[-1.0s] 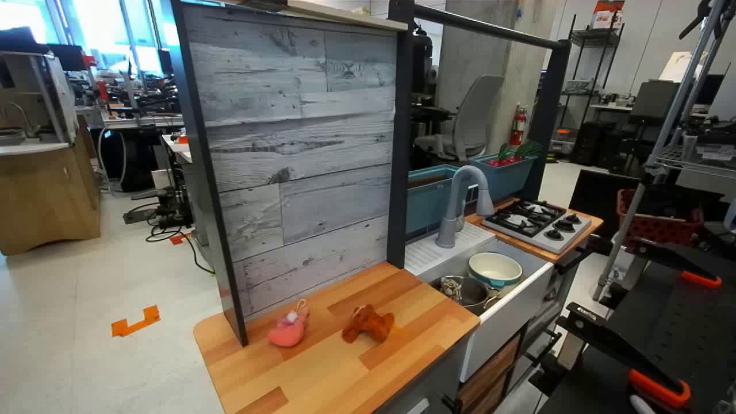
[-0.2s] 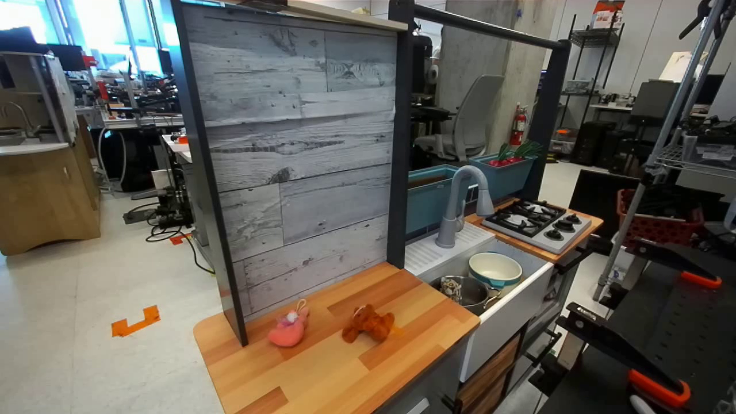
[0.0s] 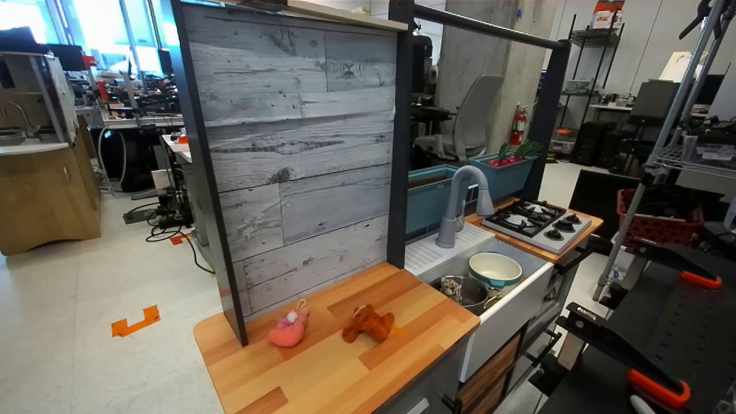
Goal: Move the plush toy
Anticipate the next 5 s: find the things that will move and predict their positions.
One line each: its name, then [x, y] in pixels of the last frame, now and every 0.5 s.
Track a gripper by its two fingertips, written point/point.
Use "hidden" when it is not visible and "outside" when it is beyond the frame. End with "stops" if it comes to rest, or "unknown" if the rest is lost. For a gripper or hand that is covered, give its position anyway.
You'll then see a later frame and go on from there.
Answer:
brown plush bear: [369, 323] [369, 323] [369, 323] [369, 323] [369, 323] [369, 323] [369, 323] [371, 322] [372, 321] [374, 319] [379, 305]
gripper: outside [519, 13]/[491, 8] [486, 103]/[463, 113] [483, 167]/[460, 186] [469, 207]/[445, 229] [438, 242]/[414, 268] [412, 274]/[386, 304] [404, 294]/[378, 326] [396, 305]/[373, 335] [396, 321]/[387, 333] [391, 309]/[389, 314]

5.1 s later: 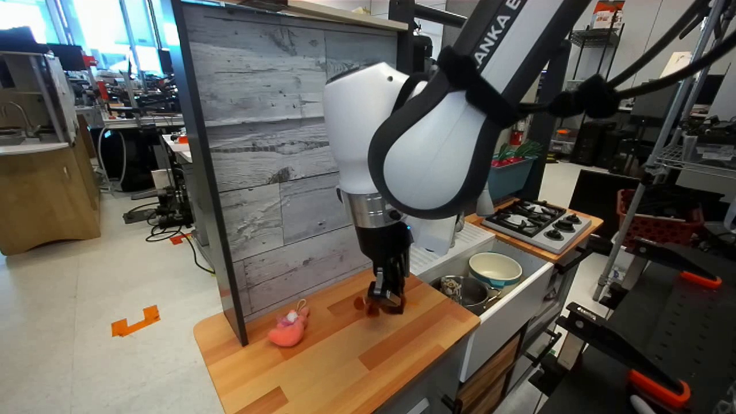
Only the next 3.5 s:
brown plush bear: [381, 301] [432, 296] [454, 291] [465, 289] [459, 295] [448, 301] [442, 300] [442, 299]
gripper: [399, 305]/[397, 310] [449, 298]/[448, 304] [474, 286]/[473, 291] [484, 290]/[483, 295] [467, 297]/[465, 302] [465, 298]/[460, 312] [446, 279]/[434, 311] [458, 251]/[439, 282]

